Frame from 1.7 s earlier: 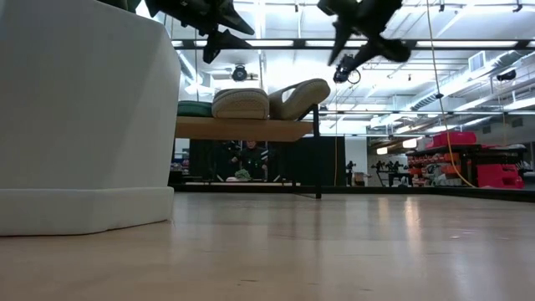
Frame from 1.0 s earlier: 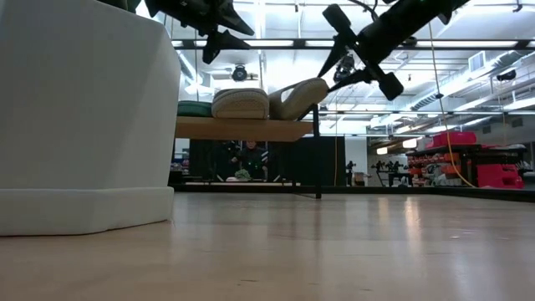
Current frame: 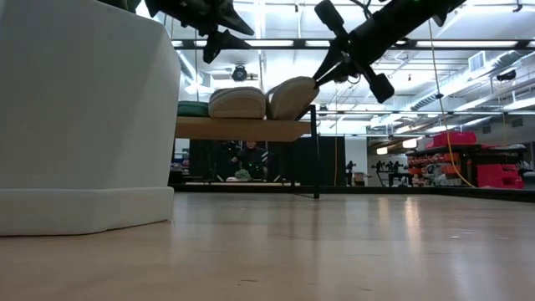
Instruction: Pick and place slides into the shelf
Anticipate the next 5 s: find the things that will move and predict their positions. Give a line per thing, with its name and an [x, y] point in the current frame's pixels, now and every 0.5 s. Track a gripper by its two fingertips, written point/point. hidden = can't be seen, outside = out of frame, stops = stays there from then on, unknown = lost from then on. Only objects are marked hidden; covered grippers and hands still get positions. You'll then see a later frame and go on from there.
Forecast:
beige slide sandal: [293, 99] [287, 97] [282, 97] [275, 98] [269, 100] stops
beige slide sandal: [237, 103] [229, 102] [221, 101] [215, 102] [208, 102] stops
wooden shelf with black metal frame: [221, 142] [218, 142] [215, 142] [211, 142] stops
robot's left gripper: [251, 51]/[254, 38] [251, 51]/[254, 39] [251, 51]/[254, 38] [251, 50]/[255, 37] [251, 50]/[255, 37] [252, 50]/[255, 37] [256, 48]/[259, 34] [255, 94]/[258, 83] [254, 88]/[256, 76] [256, 100]/[259, 88] [259, 98]/[261, 85]
robot's right gripper: [312, 83]/[312, 84] [304, 74]/[304, 75] [305, 87]/[306, 88] [288, 85]/[289, 85] [291, 89]/[293, 93] [288, 79]/[299, 97] [293, 60]/[303, 80] [314, 31]/[321, 52] [315, 29]/[322, 51] [317, 23]/[321, 45] [318, 22]/[322, 44]

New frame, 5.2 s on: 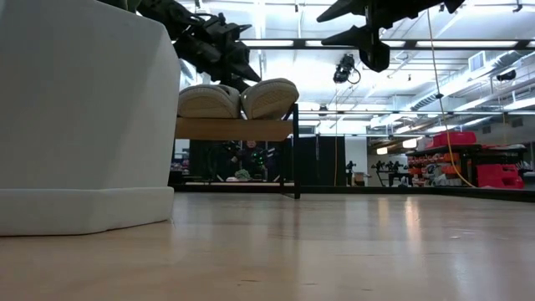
beige slide sandal: [269, 100] [272, 100] [271, 95] [263, 82] [256, 70] [259, 76] [267, 84] [269, 82] [267, 76] [265, 71] [264, 66]
robot's left gripper: [259, 97]/[261, 85] [260, 93]/[260, 92] [265, 82]/[265, 81] [252, 70]/[252, 70] [252, 56]/[252, 55] [255, 65]/[255, 65] [264, 68]/[264, 68] [263, 60]/[263, 60] [262, 50]/[262, 49] [260, 53]/[259, 53] [257, 48]/[257, 48]
robot's right gripper: [318, 22]/[321, 44] [318, 27]/[321, 43] [318, 27]/[321, 42] [318, 30]/[321, 44] stops

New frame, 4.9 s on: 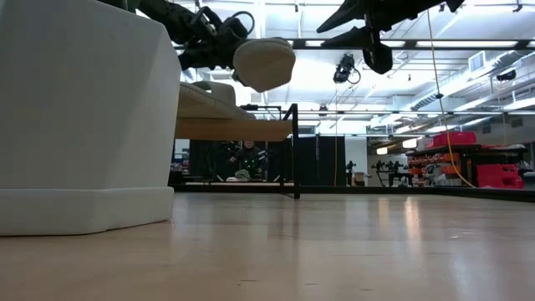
beige slide sandal: [263, 64] [267, 74] [271, 82] [267, 93] [264, 101] [262, 101] [260, 100] [258, 98] [255, 93] stops
robot's left gripper: [257, 49]/[256, 48] [260, 58]/[260, 58] [263, 68]/[263, 68] [258, 82]/[258, 82] [251, 94]/[251, 94] [251, 84]/[251, 84] [249, 95]/[249, 95] [250, 104]/[250, 104] [250, 81]/[250, 81] [244, 72]/[244, 71] [245, 84]/[245, 84]

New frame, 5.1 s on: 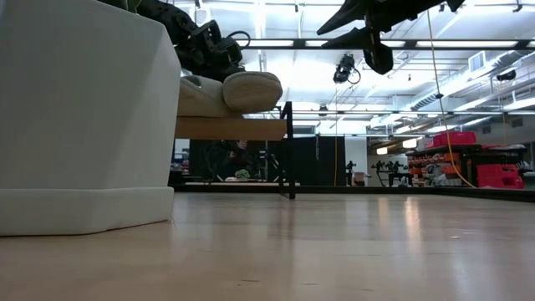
beige slide sandal: [252, 92] [256, 97] [260, 103] [263, 104] [265, 97] [267, 92] [267, 92] [267, 92] [267, 99] [266, 102] [266, 103]
robot's left gripper: [245, 86]/[245, 86] [254, 96]/[254, 96] [258, 106]/[258, 106] [263, 113]/[263, 108] [263, 121]/[266, 108] [259, 124]/[265, 116] [258, 124]/[265, 115] [256, 126]/[265, 116] [251, 119]/[260, 111] [246, 108]/[254, 101] [230, 65]/[238, 55]
robot's right gripper: [317, 35]/[321, 48] [318, 30]/[322, 44] [318, 29]/[322, 43] [318, 29]/[322, 42] [319, 25]/[323, 39] [319, 25]/[323, 39] [319, 25]/[323, 39] [319, 25]/[323, 39] [319, 25]/[323, 39] [313, 9]/[315, 23] outside/[294, 9]

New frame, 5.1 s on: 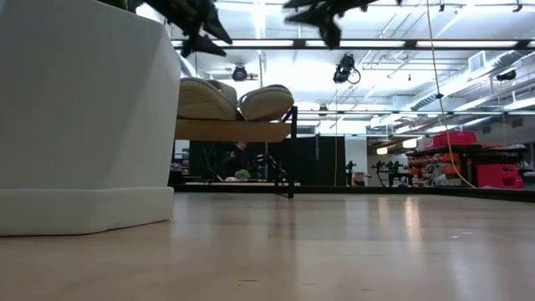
robot's left gripper: [226, 59]/[232, 48] [200, 45]/[207, 34] [204, 28]/[209, 15] [203, 31]/[208, 18] [179, 46]/[185, 34] [173, 44]/[176, 31] [167, 45]/[170, 33] [159, 36]/[161, 23] stops
robot's right gripper: [283, 9]/[285, 20] [280, 71]/[281, 73] [273, 105]/[273, 106] [277, 94]/[277, 95] [258, 61]/[260, 70] [240, 44]/[241, 57] [210, 51]/[212, 64] [209, 70]/[210, 83] [209, 79]/[212, 89] [213, 85]/[215, 96] [211, 90]/[211, 91]

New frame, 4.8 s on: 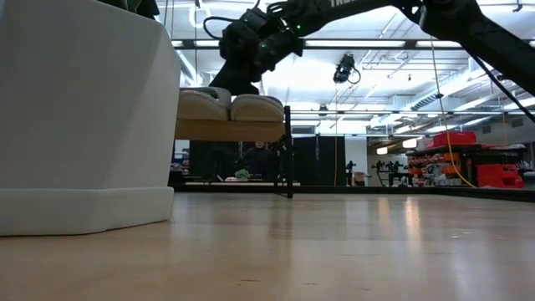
beige slide sandal: [200, 104] [200, 105] [200, 105] [200, 105] [200, 105] [200, 106] [200, 111] [201, 118] [201, 128] [199, 133] [197, 134]
robot's right gripper: [211, 88]/[213, 97] [212, 91]/[212, 91] [216, 87]/[216, 87] [217, 67]/[218, 76] [213, 74]/[215, 89] [214, 81]/[217, 94] [217, 83]/[220, 96] [219, 84]/[222, 96] [218, 72]/[221, 83] [221, 62]/[224, 73] [212, 56]/[215, 67]

